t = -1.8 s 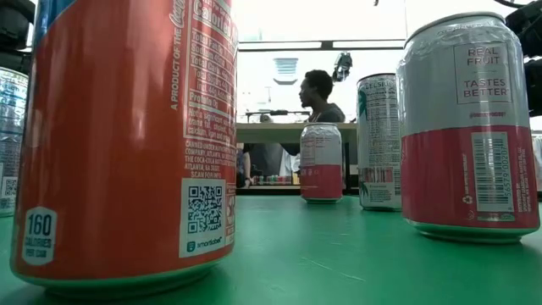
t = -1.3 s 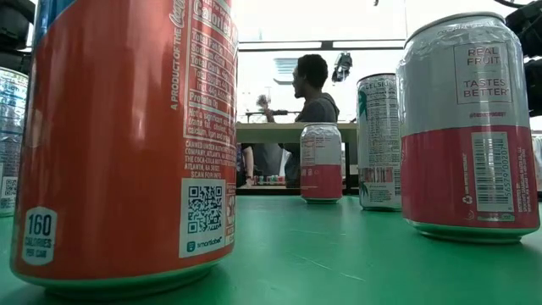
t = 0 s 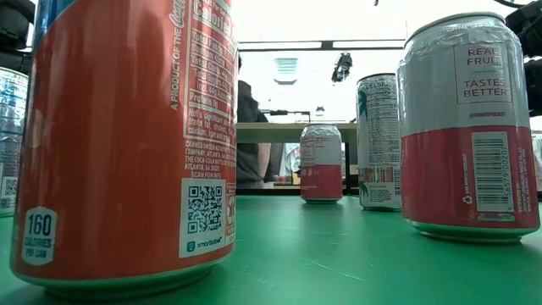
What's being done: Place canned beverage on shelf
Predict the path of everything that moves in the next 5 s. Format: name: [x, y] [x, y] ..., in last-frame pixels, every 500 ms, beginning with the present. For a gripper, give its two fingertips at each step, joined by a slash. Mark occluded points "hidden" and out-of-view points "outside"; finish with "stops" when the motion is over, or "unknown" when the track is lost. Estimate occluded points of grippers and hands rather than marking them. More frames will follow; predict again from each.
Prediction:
robot's left gripper: [140, 99]/[140, 99] [140, 99]/[140, 99] [140, 99]/[140, 99] [140, 99]/[140, 99] [140, 99]/[140, 99] [140, 99]/[140, 99] [142, 73]/[142, 73] [140, 19]/[140, 19] [164, 30]/[164, 30] [165, 17]/[165, 17] outside
robot's right gripper: [452, 130]/[426, 136] [452, 130]/[426, 136] [452, 130]/[426, 136] [452, 130]/[426, 136] [452, 130]/[426, 136] [449, 128]/[424, 134] [425, 91]/[413, 116] outside/[390, 35] outside/[362, 21] outside outside

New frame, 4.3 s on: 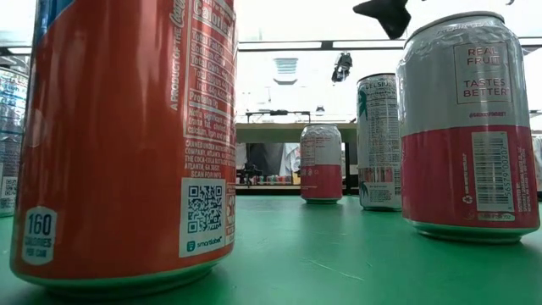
robot's left gripper: [165, 28]/[165, 28] outside outside outside outside outside outside outside outside outside outside
robot's right gripper: outside/[349, 6] outside outside outside outside/[291, 10] outside outside outside outside outside outside

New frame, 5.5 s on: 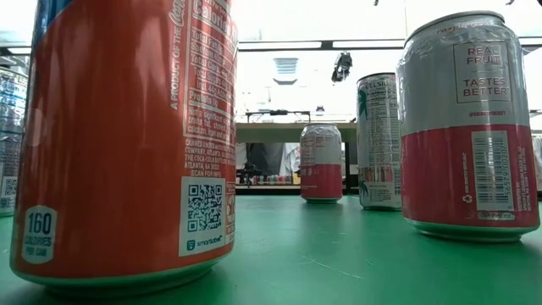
red Fanta can: [129, 131] [129, 131] [129, 131] [129, 131] [129, 131] [128, 130] [128, 129] [154, 90] [186, 41] [224, 20] [268, 50]
robot's right gripper: outside outside outside outside outside outside/[203, 20] outside/[170, 49] outside/[165, 27] outside outside [267, 38]/[268, 51]

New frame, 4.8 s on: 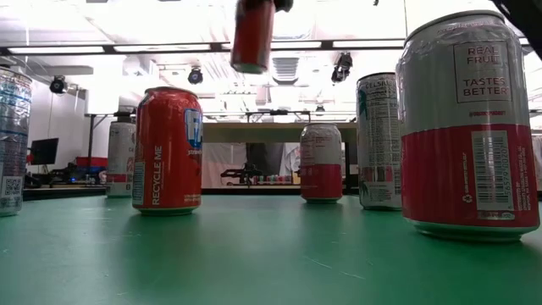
red Fanta can: [253, 33] [290, 75] [288, 88] [281, 94] stops
robot's right gripper: [251, 12]/[253, 28] [284, 57]/[283, 68] [281, 66]/[279, 76] [272, 79]/[273, 86] [271, 78]/[275, 88] [273, 81]/[277, 92] [271, 82]/[277, 92] [266, 63]/[274, 73] [251, 27]/[262, 37] [266, 16]/[269, 30] [285, 76]/[286, 76]

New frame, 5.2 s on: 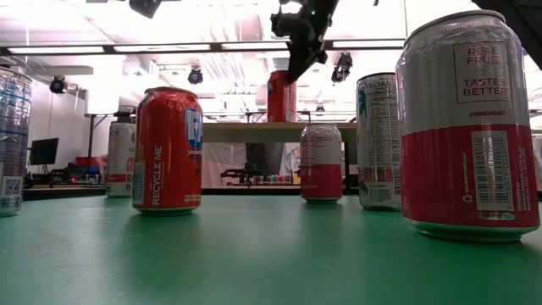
red Fanta can: [281, 97] [280, 99] [277, 99] [253, 98] [242, 96] [240, 96] [230, 94] [227, 94] [225, 94] [221, 94] [217, 94]
robot's right gripper: [289, 84]/[289, 84] [297, 90]/[297, 90] [291, 103]/[291, 103] [263, 101]/[263, 101] [251, 99]/[251, 99] [265, 97]/[265, 97] [245, 92]/[245, 92] [258, 86]/[258, 86] [247, 95]/[247, 95] [240, 92]/[240, 92] [233, 100]/[234, 100]

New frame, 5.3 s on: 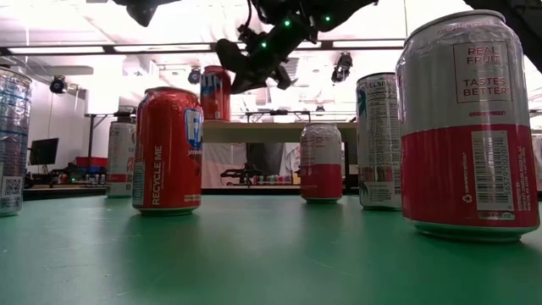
red Fanta can: [215, 94] [212, 93] [212, 93] [209, 94] [206, 94] [200, 94] stops
robot's left gripper: outside [167, 3]/[167, 3] [164, 16]/[164, 16] [164, 18]/[164, 18] [165, 19]/[165, 19] [164, 18]/[164, 18] [164, 15]/[164, 15] [160, 38]/[160, 38] [158, 23]/[158, 23] [166, 24]/[166, 24] [169, 21]/[169, 21]
robot's right gripper: [231, 93]/[231, 93] [234, 90]/[234, 90] [227, 85]/[227, 85] [224, 93]/[224, 93] [226, 90]/[226, 90] [222, 92]/[222, 92] [221, 92]/[221, 92] [222, 85]/[222, 85] [238, 60]/[239, 60] [285, 30]/[285, 30] [387, 54]/[387, 54]

